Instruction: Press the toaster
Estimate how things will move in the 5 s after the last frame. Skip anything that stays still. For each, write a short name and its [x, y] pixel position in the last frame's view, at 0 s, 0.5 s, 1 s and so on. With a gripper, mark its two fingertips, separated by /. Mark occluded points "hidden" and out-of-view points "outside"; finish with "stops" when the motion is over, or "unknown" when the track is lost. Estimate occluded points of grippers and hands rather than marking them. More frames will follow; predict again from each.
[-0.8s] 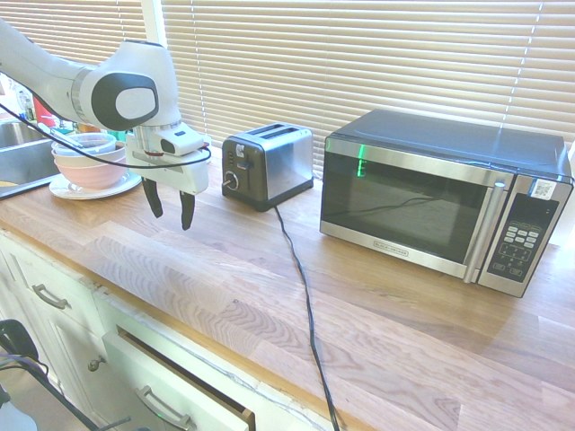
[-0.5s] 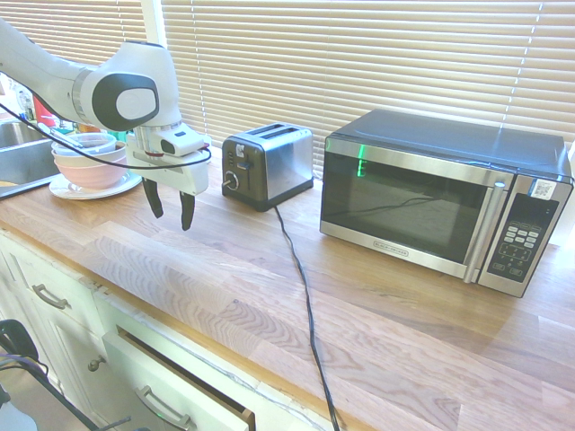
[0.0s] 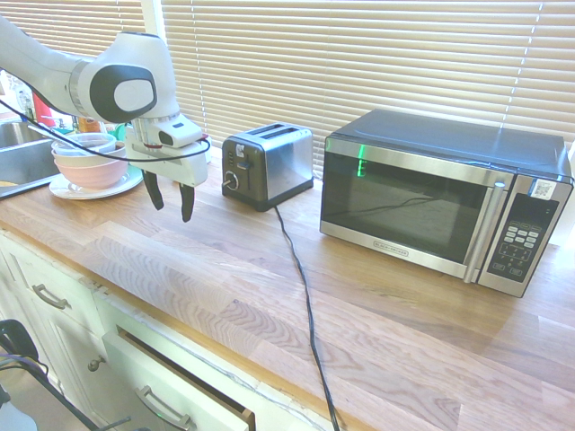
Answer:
gripper: [187, 218]/[161, 206] [209, 182]/[184, 172] [235, 163]/[210, 156] [242, 157]/[218, 151] [247, 152]/[223, 147] [246, 152]/[226, 147] [246, 155]/[237, 152] [243, 157]/[242, 157] [245, 163]/[245, 163] [239, 163]/[239, 163] [240, 161]/[240, 161]

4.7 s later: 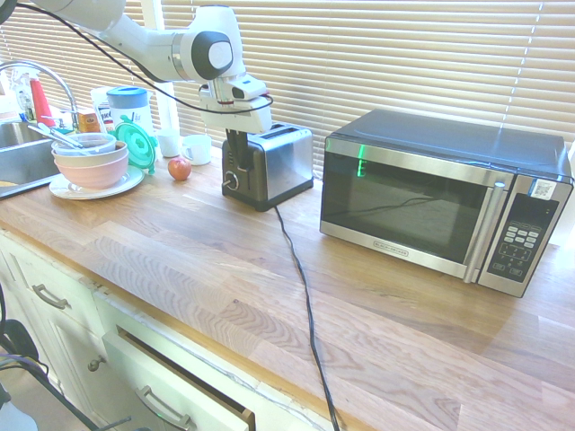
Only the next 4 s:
toaster lever: [243, 169] [243, 172] [244, 175] [245, 178] [249, 183] [251, 185] stops
gripper: [242, 161]/[242, 161] [240, 167]/[240, 167] [243, 167]/[243, 167] [246, 170]/[246, 170] [242, 179]/[242, 179] [240, 191]/[240, 191] [240, 191]/[240, 191] [240, 191]/[240, 191] [250, 174]/[247, 173]

